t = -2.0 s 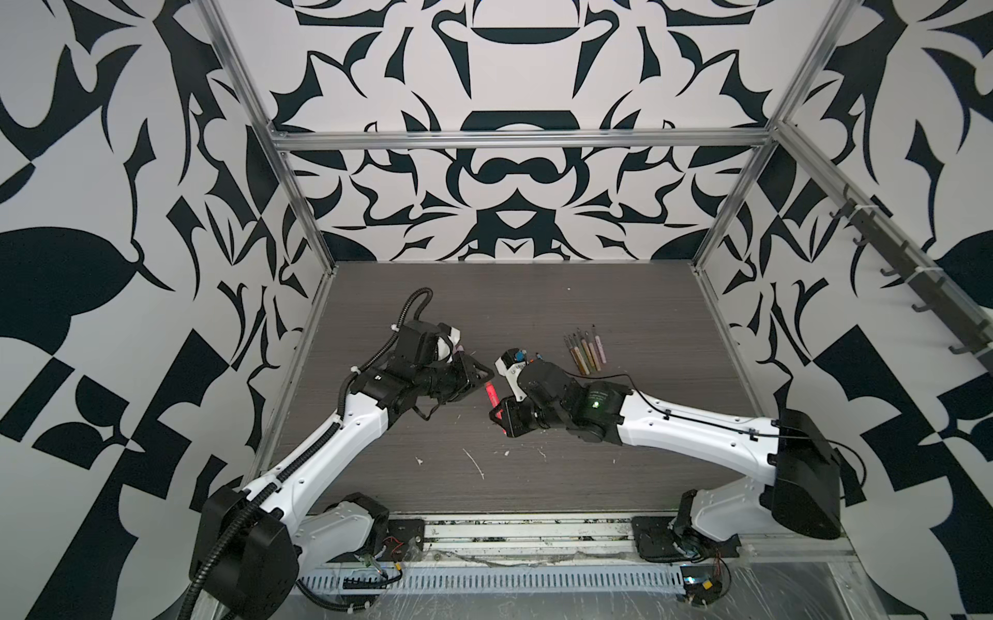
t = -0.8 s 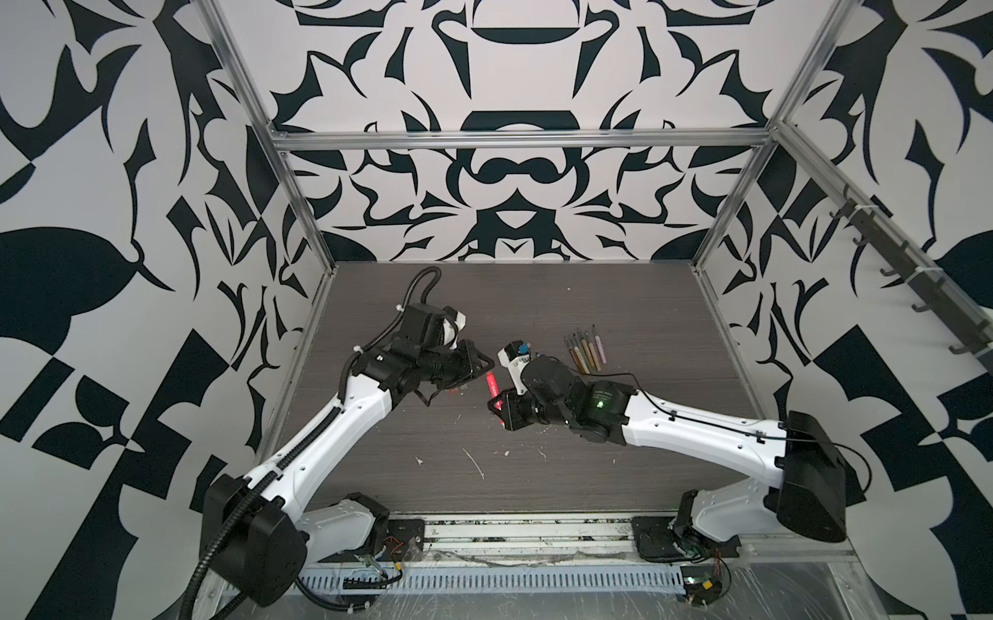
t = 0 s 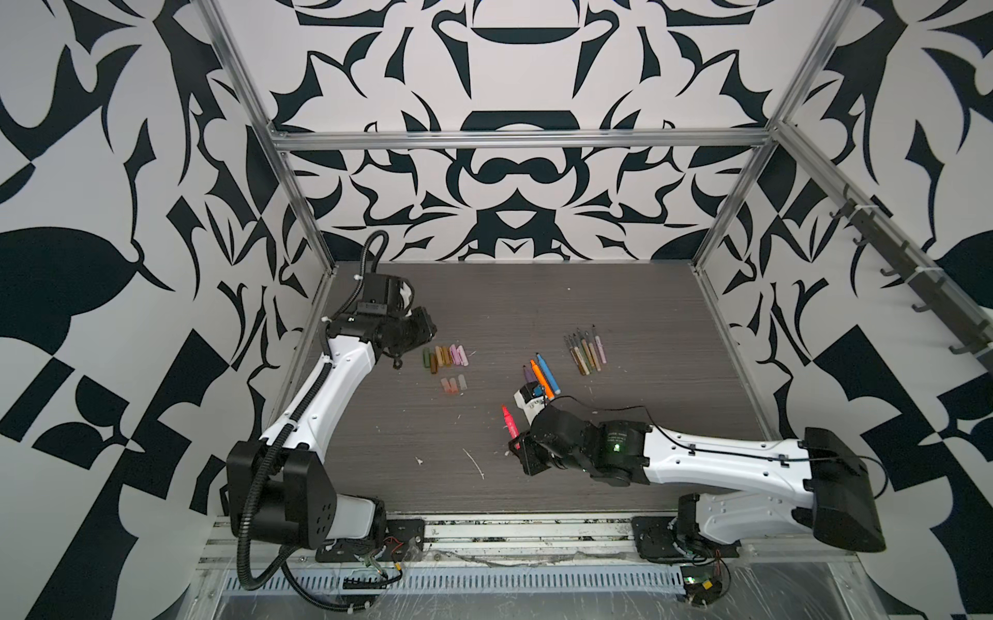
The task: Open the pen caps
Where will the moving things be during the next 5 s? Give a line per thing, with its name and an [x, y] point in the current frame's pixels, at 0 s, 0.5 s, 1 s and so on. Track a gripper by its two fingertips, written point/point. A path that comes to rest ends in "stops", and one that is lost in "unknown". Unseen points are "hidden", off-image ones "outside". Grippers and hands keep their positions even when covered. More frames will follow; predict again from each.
pink marker: [514, 428] [528, 430] [542, 432] [555, 434] [555, 434] [555, 434] [555, 434] [554, 435] [554, 436] hidden hidden
robot's left gripper: [431, 331]/[435, 329] [428, 389]/[432, 386] [435, 387]/[439, 385] [436, 384]/[444, 380] [436, 383]/[445, 378] [437, 382]/[446, 377] [438, 385]/[446, 380] [439, 385]/[447, 380] [439, 385]/[448, 380] [430, 358]/[442, 351] [415, 378]/[428, 374]
robot's right gripper: [510, 444]/[516, 442] [542, 450]/[547, 448] [548, 448]/[553, 447] [550, 448]/[555, 447] [550, 449]/[555, 448] [550, 449]/[555, 448] [550, 450]/[555, 449] [550, 449]/[555, 448] [550, 450]/[555, 449] [532, 431]/[538, 429] [516, 395]/[522, 392]

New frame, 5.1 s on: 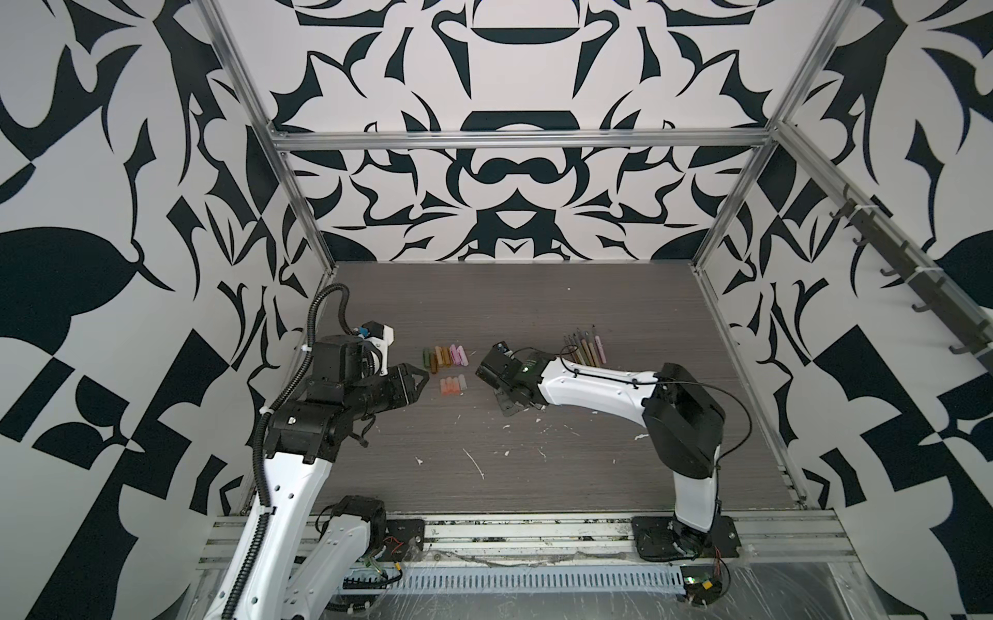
robot's left gripper: [414, 380]/[428, 376] [414, 383]/[428, 380] [415, 385]/[429, 381] [415, 384]/[430, 381] [416, 385]/[431, 381] [417, 385]/[431, 381] [417, 385]/[431, 381] [417, 385]/[432, 381] [405, 386]/[441, 375] [390, 357]/[423, 345] [362, 353]/[403, 343]
robot's right gripper: [516, 396]/[521, 394] [516, 398]/[524, 393] [505, 403]/[507, 402] [503, 404]/[507, 402] [511, 398]/[515, 396] [519, 395]/[524, 393] [522, 393]/[527, 391] [527, 392]/[531, 390] [525, 364]/[531, 361] [631, 341]/[646, 340] [634, 352]/[678, 352]

